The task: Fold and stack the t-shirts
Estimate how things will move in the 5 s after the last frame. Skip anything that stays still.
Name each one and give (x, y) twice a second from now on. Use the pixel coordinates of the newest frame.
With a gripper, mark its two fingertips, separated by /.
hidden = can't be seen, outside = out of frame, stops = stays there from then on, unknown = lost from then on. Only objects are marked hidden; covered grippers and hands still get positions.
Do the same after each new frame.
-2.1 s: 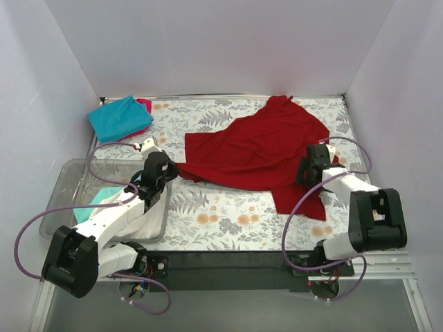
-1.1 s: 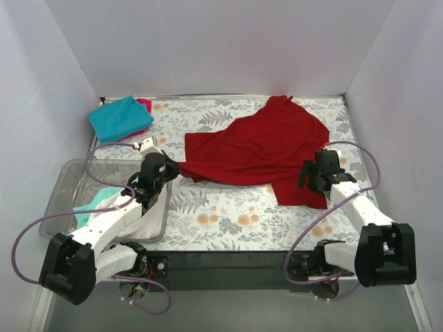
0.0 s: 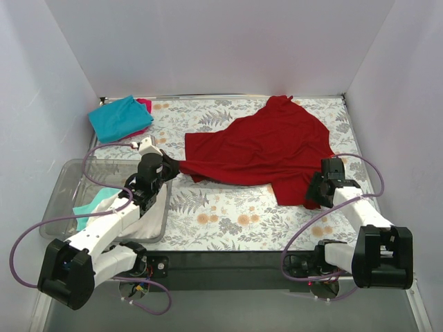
dark red t-shirt: (268, 154) (268, 154) (268, 154) (267, 152) (266, 151) (264, 158) (262, 161) (262, 161) (263, 157) stops
robot's left gripper: (181, 160)/(181, 160) (181, 160)/(181, 160) (181, 161)/(181, 161) (181, 161)/(181, 161) (177, 165)/(177, 165) (188, 180)/(188, 180) (192, 192)/(192, 192) (188, 180)/(188, 180) (185, 161)/(185, 161) (186, 161)/(193, 147) (188, 154)/(199, 137)
robot's right gripper: (310, 199)/(319, 203) (314, 201)/(317, 202) (313, 198)/(313, 198) (327, 173)/(327, 173) (340, 162)/(340, 162) (350, 168)/(350, 168) (333, 175)/(333, 175) (325, 165)/(325, 165) (327, 151)/(327, 151) (321, 150)/(326, 151) (307, 146)/(321, 148)

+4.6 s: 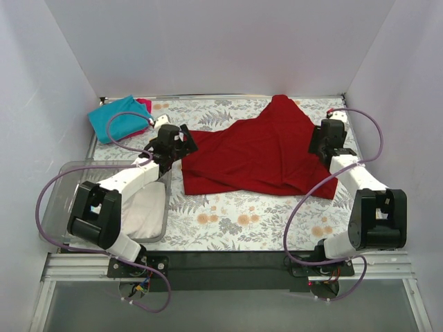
robot's left gripper: (183, 155)/(192, 138) (200, 160)/(212, 145) (209, 188)/(223, 174) (208, 190)/(222, 176) stops
robot's right gripper: (318, 147)/(330, 150) (295, 158)/(309, 160) (288, 179)/(301, 179) (291, 183)/(304, 184) (295, 188)/(306, 189) (301, 189)/(304, 189) (302, 171)/(302, 171) (293, 146)/(293, 146) (290, 139)/(306, 139) (314, 165)/(326, 168) (319, 172)/(325, 174)

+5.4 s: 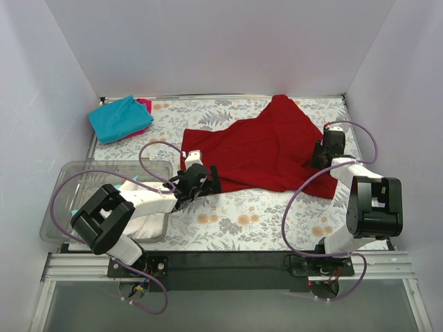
robot's left gripper: (206, 191)/(219, 177) (206, 191)/(220, 176) (207, 190)/(220, 176) (206, 190)/(220, 176) (206, 190)/(220, 176) (206, 190)/(219, 176) (203, 192)/(216, 177) (201, 192)/(215, 178) (194, 193)/(209, 179) (201, 181)/(216, 166) (214, 186)/(228, 172)
robot's right gripper: (316, 163)/(322, 164) (307, 155)/(314, 156) (305, 150)/(312, 151) (309, 152)/(309, 152) (312, 150)/(313, 150) (313, 148)/(313, 148) (320, 128)/(320, 128) (319, 127)/(319, 127) (315, 121)/(315, 121) (304, 130)/(314, 131) (301, 163)/(311, 165)

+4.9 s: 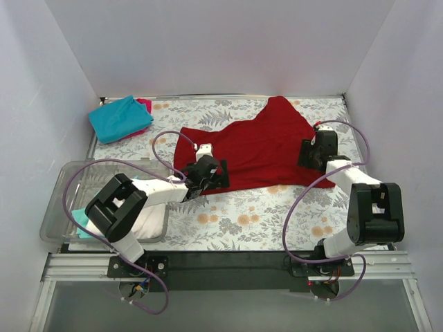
dark red t-shirt: (260, 151) (260, 152) (260, 152) (262, 157) stops
robot's left gripper: (213, 186)/(228, 172) (211, 186)/(225, 172) (208, 190)/(222, 178) (212, 198)/(227, 185) (214, 189)/(230, 176) (209, 192)/(226, 179) (205, 195)/(221, 182) (203, 198)/(219, 184) (204, 200)/(220, 187) stops
robot's right gripper: (301, 161)/(311, 163) (308, 173)/(318, 175) (311, 170)/(321, 173) (318, 181)/(329, 185) (305, 141)/(315, 143) (290, 148)/(298, 148) (294, 151)/(296, 151) (300, 164)/(300, 164) (310, 173)/(310, 173) (297, 166)/(305, 167) (292, 167)/(298, 167)

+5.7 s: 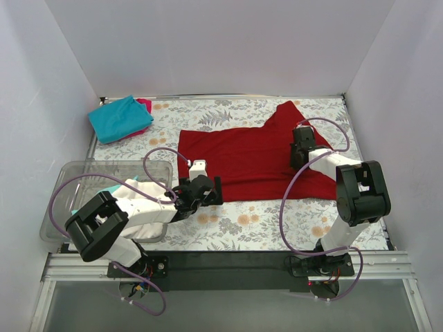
robot's left gripper: (205, 200)/(221, 187) (205, 200)/(221, 187) (205, 198)/(221, 185) (205, 195)/(222, 182) (196, 201)/(213, 187) (214, 179)/(231, 166) (219, 153)/(234, 139) (188, 138)/(199, 121) (181, 138)/(192, 122) (180, 133)/(186, 124) (184, 129)/(184, 128)
robot's right gripper: (297, 166)/(297, 166) (291, 144)/(291, 144) (274, 143)/(274, 143) (279, 144)/(291, 144) (290, 162)/(302, 163) (294, 167)/(306, 169) (295, 168)/(309, 169) (297, 149)/(311, 150) stops

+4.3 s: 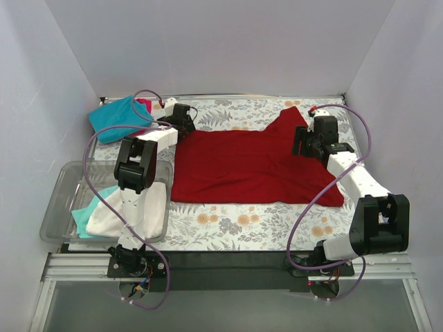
dark red t-shirt: (260, 163) (260, 163) (260, 163) (260, 163) (260, 163) (260, 163) (260, 163) (259, 164) (258, 167) (256, 172) (255, 176)
robot's left gripper: (179, 135)/(186, 122) (183, 130)/(185, 128) (184, 129)/(184, 129) (184, 130)/(184, 130) (185, 130)/(185, 130) (185, 132)/(185, 132) (185, 132)/(185, 132) (182, 134)/(182, 134) (182, 135)/(182, 135) (182, 143)/(182, 143) (175, 152)/(175, 152)
robot's right gripper: (295, 149)/(309, 150) (294, 149)/(309, 150) (291, 133)/(305, 134) (286, 109)/(299, 109) (296, 107)/(307, 108) (294, 110)/(298, 110) (296, 114)/(296, 114) (305, 109)/(305, 109) (308, 127)/(308, 127) (315, 144)/(315, 144) (324, 152)/(324, 152)

